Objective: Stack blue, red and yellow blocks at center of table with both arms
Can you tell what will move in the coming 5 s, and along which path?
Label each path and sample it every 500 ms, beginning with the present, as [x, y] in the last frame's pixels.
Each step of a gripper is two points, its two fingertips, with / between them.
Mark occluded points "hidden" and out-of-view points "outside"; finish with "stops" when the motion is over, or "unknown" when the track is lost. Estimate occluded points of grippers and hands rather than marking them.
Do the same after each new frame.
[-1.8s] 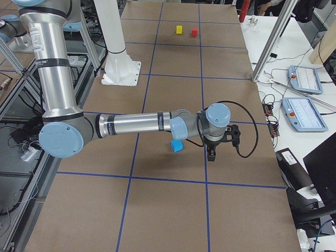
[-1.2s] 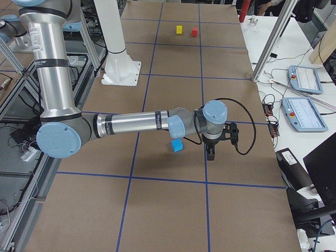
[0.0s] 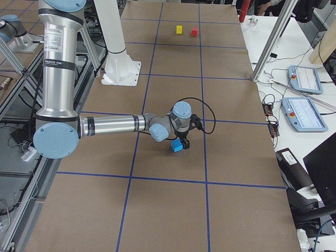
blue block: [177, 145] [177, 145] [178, 143] [184, 123] [191, 102] [196, 79] [197, 70] [196, 71] [195, 72] stops
robot's right gripper: [177, 135]/[184, 147] [174, 139]/[181, 151] [173, 139]/[179, 149] [178, 134]/[181, 141] [191, 102]/[192, 109] [195, 72]/[194, 78] [197, 65]/[196, 70] [195, 67]/[194, 72] [194, 70]/[194, 74] stops

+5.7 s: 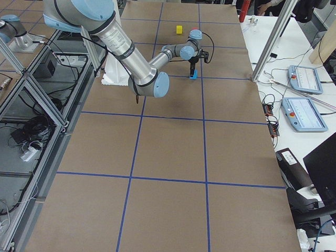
red block: [194, 32] [194, 32] [194, 32] [194, 32] [194, 32] [194, 32] [194, 32] [194, 32] [195, 39] [196, 50] [198, 60]
robot's left gripper: outside outside/[191, 2] [189, 9]/[189, 14] [189, 15]/[188, 19] [192, 16]/[192, 21] [195, 19]/[194, 24] [196, 25]/[195, 30] [195, 28]/[194, 33] [199, 32]/[199, 34] [201, 41]/[202, 43] [199, 56]/[200, 59]
robot's right gripper: [192, 69]/[191, 76] [194, 64]/[194, 73] [193, 71]/[192, 81] [192, 85]/[191, 95] [193, 97]/[193, 108] [194, 107]/[194, 118] [189, 114]/[189, 127] [188, 115]/[189, 128] [189, 115]/[189, 127] [191, 117]/[191, 130] [190, 130]/[191, 143]

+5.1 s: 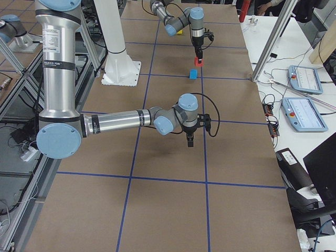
red block: [198, 62] [195, 65] [192, 68] stops
robot's left gripper: [199, 59]/[200, 62] [197, 60]/[198, 65] [192, 65]/[192, 69] [193, 65]/[193, 70] stops

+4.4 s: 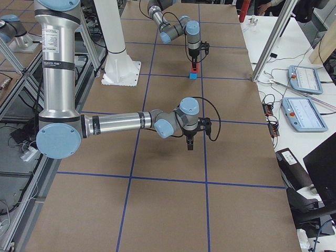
yellow block: hidden hidden hidden [179, 29] [179, 29] [179, 29] [179, 29] [179, 29] [180, 30] [188, 34] [195, 38]
robot's left gripper: [196, 65]/[195, 70] [195, 65]/[195, 70] [195, 62]/[195, 70] [193, 49]/[192, 56] [183, 32]/[182, 38] [177, 21]/[176, 26] [178, 21]/[177, 26] [180, 24]/[180, 29] [181, 27]/[181, 29] [186, 28]/[186, 30] [198, 35]/[198, 39]
robot's right gripper: [189, 134]/[190, 148] [190, 134]/[190, 148] [190, 134]/[191, 148] [190, 134]/[191, 148] [192, 133]/[193, 147] [195, 135]/[197, 149] stops

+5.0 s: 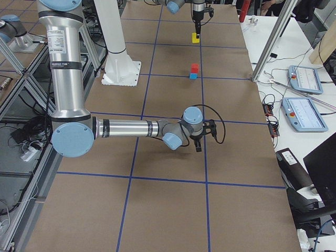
yellow block: [195, 38] [197, 49] [198, 60] [197, 62] stops
robot's left gripper: [197, 34]/[198, 38] [204, 51]/[205, 55] [201, 57]/[201, 62] [199, 58]/[199, 63] [198, 59]/[198, 63] [197, 59]/[197, 64] [197, 57]/[197, 64] [196, 50]/[196, 58] [192, 27]/[190, 33] [196, 7]/[193, 12] outside/[194, 0]
robot's right gripper: [196, 135]/[199, 149] [197, 134]/[199, 148] [197, 134]/[199, 148] [197, 134]/[199, 148] [197, 134]/[199, 148] [197, 134]/[199, 148] [196, 134]/[199, 148] [197, 133]/[200, 147] [203, 129]/[205, 144] [209, 128]/[210, 143] [214, 132]/[217, 148]

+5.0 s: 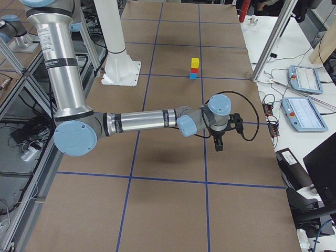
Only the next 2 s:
robot's right gripper: [214, 132]/[217, 148] [213, 133]/[216, 150] [213, 132]/[215, 149] [211, 136]/[213, 153] [209, 135]/[211, 152]

